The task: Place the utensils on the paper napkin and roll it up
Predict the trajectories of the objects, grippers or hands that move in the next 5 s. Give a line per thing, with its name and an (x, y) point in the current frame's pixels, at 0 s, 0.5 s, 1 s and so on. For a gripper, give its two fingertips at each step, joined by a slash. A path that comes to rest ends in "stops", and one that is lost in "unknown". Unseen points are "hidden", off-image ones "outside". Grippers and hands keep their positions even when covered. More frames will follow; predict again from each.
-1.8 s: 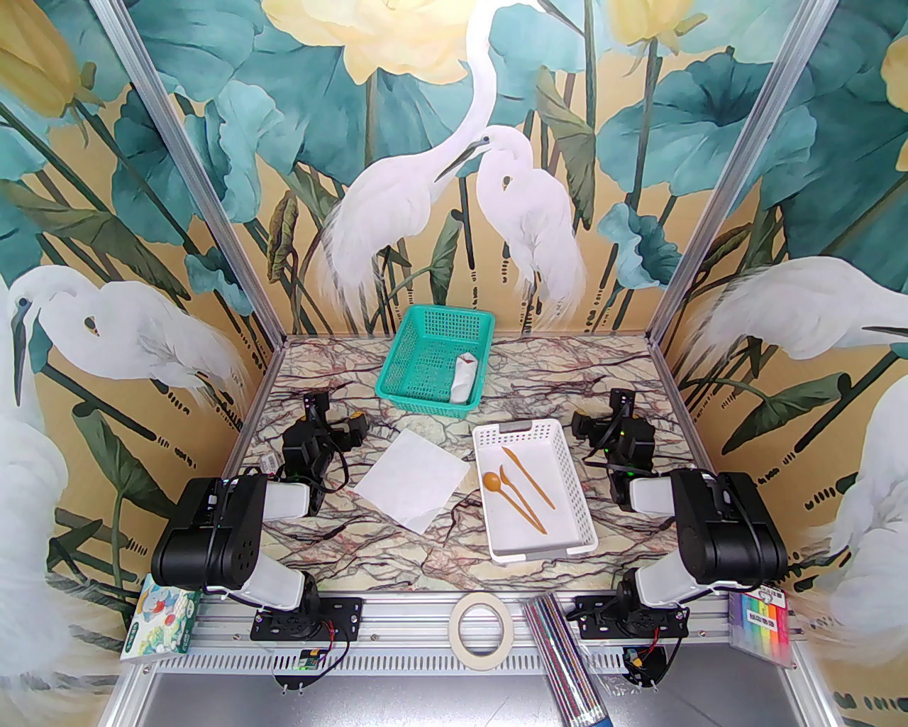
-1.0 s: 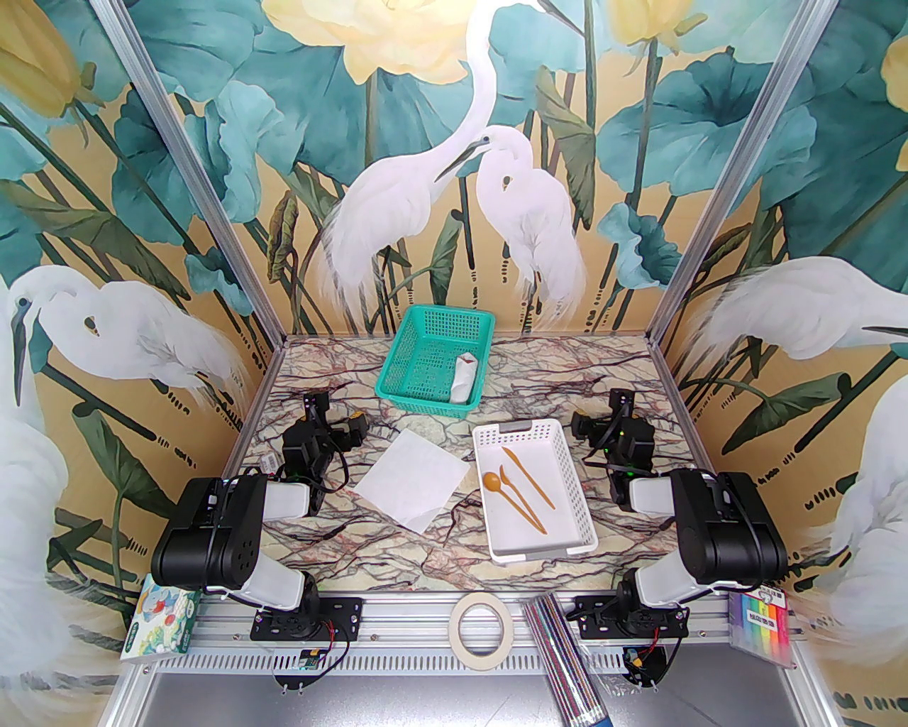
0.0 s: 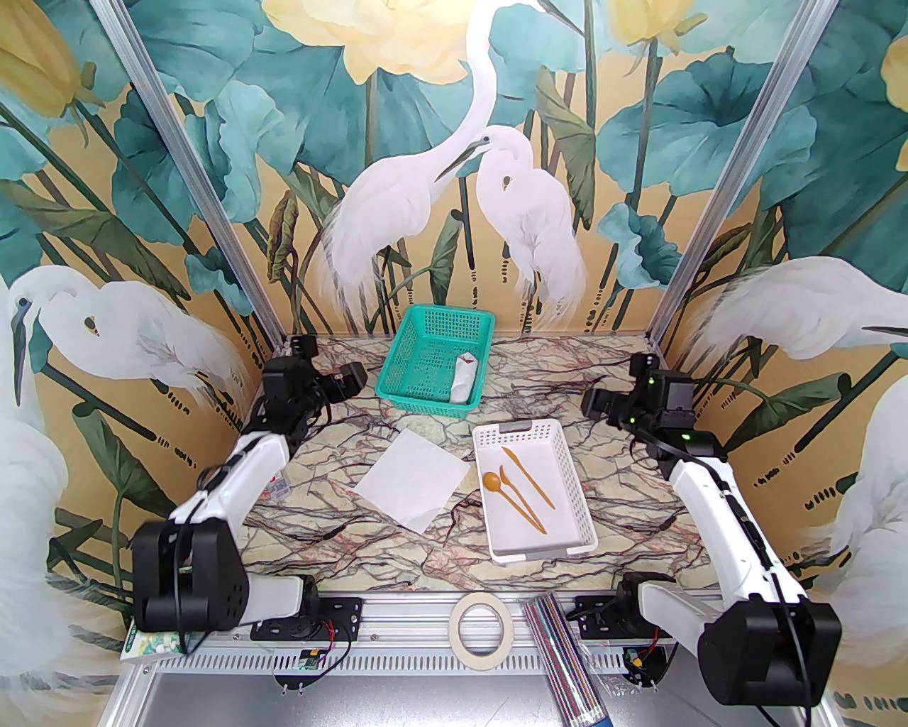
green plastic basket: (436, 359) (436, 359) (436, 359) (434, 361) (433, 359) (399, 363) (385, 365) (370, 366) stops
rolled white napkin: (464, 378) (464, 378) (464, 378) (461, 379) (461, 375) (426, 378) (413, 378) (400, 378) stops
white plastic basket: (532, 488) (532, 488) (532, 488) (532, 488) (532, 488) (532, 488) (532, 488) (532, 488) (532, 488) (538, 480) (554, 457)
wooden fork: (519, 496) (519, 496) (519, 496) (519, 496) (519, 496) (519, 496) (519, 496) (519, 496) (519, 496) (525, 487) (541, 464)
wooden spoon: (511, 500) (511, 500) (511, 500) (511, 500) (511, 500) (511, 500) (511, 500) (511, 500) (511, 500) (517, 491) (533, 469)
wooden knife: (528, 476) (528, 476) (528, 476) (528, 476) (528, 476) (528, 476) (528, 476) (528, 476) (528, 476) (535, 469) (551, 449)
left gripper: (318, 368)/(360, 368) (360, 375)/(389, 376) (376, 372)/(394, 373) (383, 372)/(389, 373) (383, 375)/(389, 376) (349, 385)/(355, 386) (335, 387)/(343, 387) (321, 388)/(332, 389) (306, 381)/(334, 382) (320, 377)/(361, 385) (358, 395)/(397, 409)
right gripper: (586, 393)/(630, 390) (563, 423)/(600, 420) (552, 439)/(587, 436) (550, 442)/(585, 439) (550, 442)/(585, 439) (549, 444)/(583, 442) (549, 446)/(583, 443) (549, 447)/(582, 444) (552, 446)/(573, 444) (561, 434)/(571, 434) (575, 412)/(582, 412)

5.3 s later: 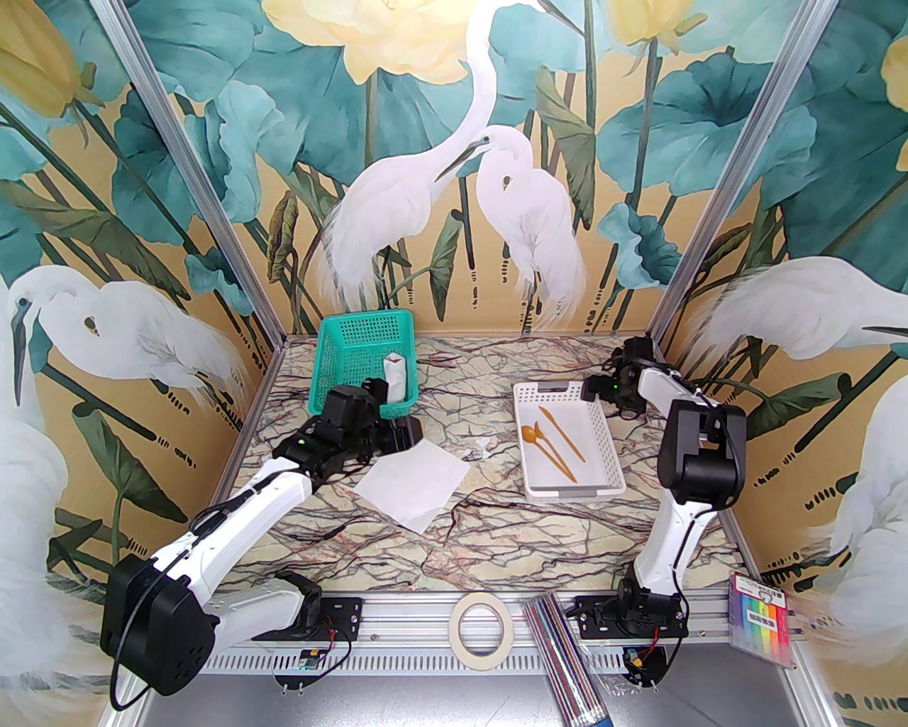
flat white paper napkin: (411, 480) (411, 480) (411, 480) (420, 480) (430, 479) (440, 479) (453, 479) stops
left gripper: (383, 412)/(418, 427) (411, 429)/(440, 446) (439, 447)/(461, 465) (456, 451)/(477, 470) (471, 452)/(492, 472) (487, 453)/(506, 474) (497, 454)/(516, 476) (498, 452)/(518, 473) (455, 433)/(486, 451) (412, 415)/(453, 429) (393, 411)/(438, 420)
right gripper: (585, 398)/(592, 398) (586, 391)/(608, 390) (588, 385)/(624, 382) (590, 389)/(630, 385) (591, 395)/(633, 391) (593, 402)/(636, 398) (590, 406)/(631, 402) (587, 410)/(629, 406) (573, 425)/(610, 422) (558, 439)/(592, 438) (556, 447)/(584, 446)

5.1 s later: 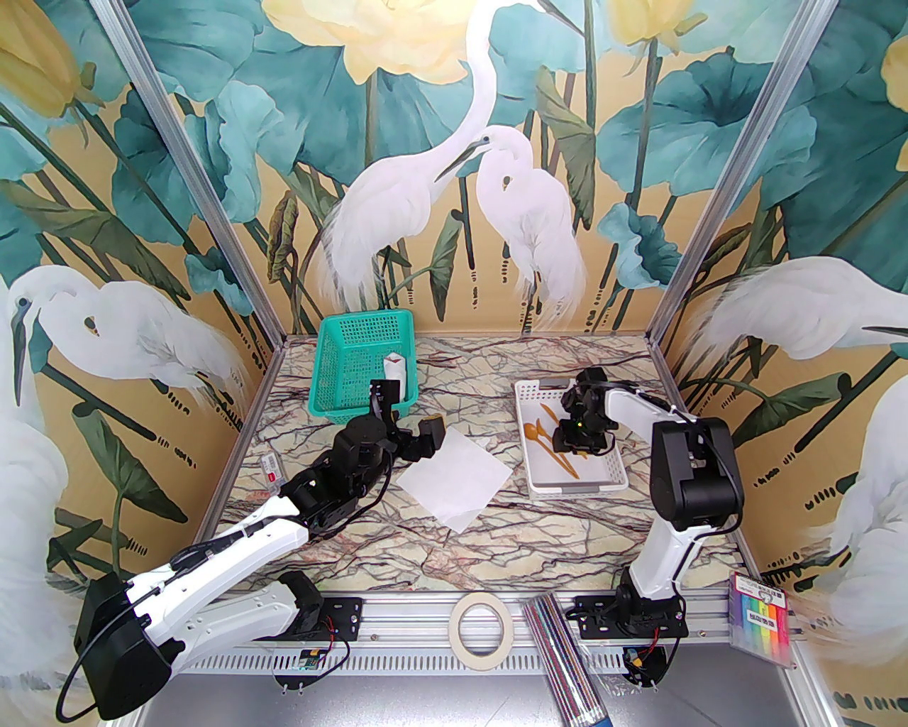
wooden fork: (555, 446) (559, 447) (561, 446) (565, 441) (560, 426) (528, 427) (496, 428) (469, 444) (459, 458) (456, 465) (455, 468)
left gripper: (390, 410)/(436, 419) (390, 410)/(436, 420) (388, 412)/(434, 420) (379, 412)/(426, 418) (373, 414)/(420, 421) (367, 428)/(414, 434) (360, 441)/(408, 447) (354, 451)/(403, 456) stops
right gripper: (556, 449)/(583, 447) (559, 452)/(580, 450) (561, 451)/(576, 450) (562, 448)/(570, 448) (558, 438)/(565, 438) (527, 441)/(534, 441) (495, 443)/(502, 443) (467, 456)/(475, 456) (457, 467)/(464, 467) (453, 472)/(460, 472) (451, 475)/(461, 475)

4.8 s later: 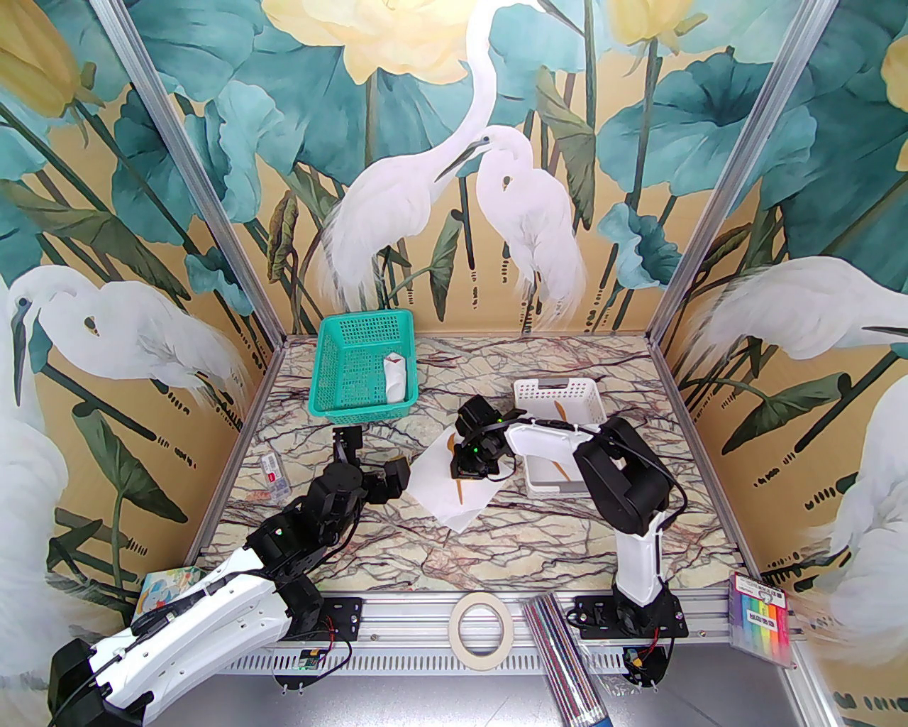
left gripper: (353, 453)/(402, 459) (353, 453)/(402, 459) (355, 444)/(404, 450) (353, 439)/(402, 443) (353, 437)/(402, 440) (361, 436)/(408, 439) stops
right gripper: (453, 474)/(460, 474) (450, 476)/(464, 476) (448, 449)/(470, 449) (495, 416)/(520, 416) (530, 413)/(555, 413) (539, 430)/(562, 430) (539, 446)/(560, 445) (541, 454)/(560, 453) (542, 457)/(562, 456) (549, 456)/(560, 454) (552, 454)/(560, 453)

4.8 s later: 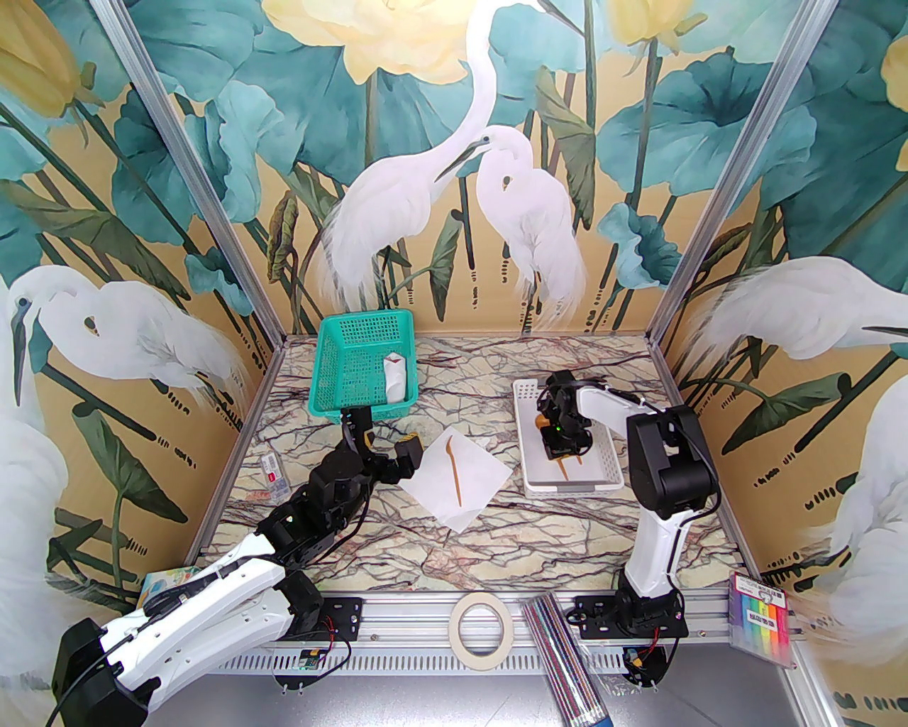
wooden spoon: (552, 444) (553, 440) (556, 422) (525, 419) (497, 419) (482, 442) (469, 461) (467, 463) (464, 466) stops
left gripper: (366, 433)/(413, 437) (366, 433)/(413, 437) (367, 436)/(414, 440) (387, 449)/(430, 453) (403, 459)/(443, 463) (400, 458)/(440, 462) (397, 457)/(437, 462) (397, 458)/(437, 462) (397, 458)/(437, 463) (397, 459)/(437, 463) (390, 450)/(433, 454)
right gripper: (552, 456)/(559, 454) (553, 452)/(560, 450) (555, 437)/(562, 436) (524, 437)/(531, 437) (495, 440)/(502, 440) (479, 458)/(486, 458) (466, 473)/(474, 473) (463, 475)/(472, 475) (461, 476)/(470, 476) (457, 477)/(470, 477) (458, 453)/(478, 453)

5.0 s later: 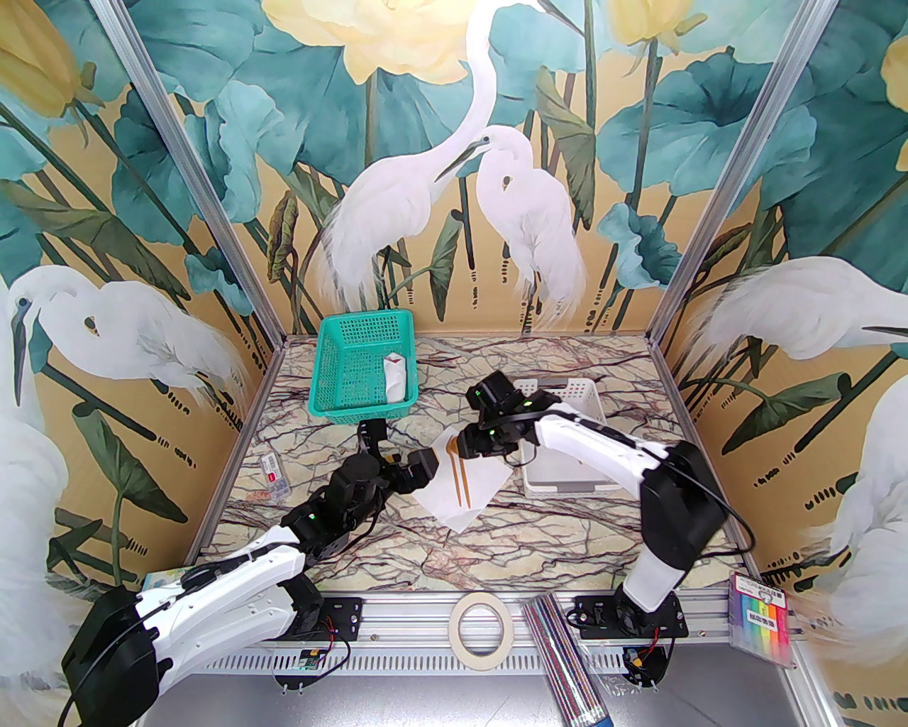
wooden knife: (567, 432) (567, 432) (567, 432) (567, 432) (567, 432) (567, 432) (568, 431) (570, 429) (573, 426) (567, 415) (515, 422)
left gripper: (390, 450)/(433, 454) (377, 436)/(424, 440) (366, 431)/(415, 435) (355, 426)/(405, 431) (350, 425)/(402, 429) (350, 425)/(402, 429) (351, 425)/(402, 429) (351, 425)/(402, 429) (352, 426)/(403, 429) (356, 432)/(405, 437) (345, 447)/(394, 452)
right gripper: (458, 453)/(478, 453) (509, 417)/(533, 417) (526, 425)/(550, 425) (544, 432)/(567, 432) (554, 435)/(575, 434) (559, 436)/(578, 434) (563, 438)/(579, 437) (566, 437)/(578, 436) (570, 435)/(578, 435) (564, 426)/(571, 426) (512, 435)/(519, 435)

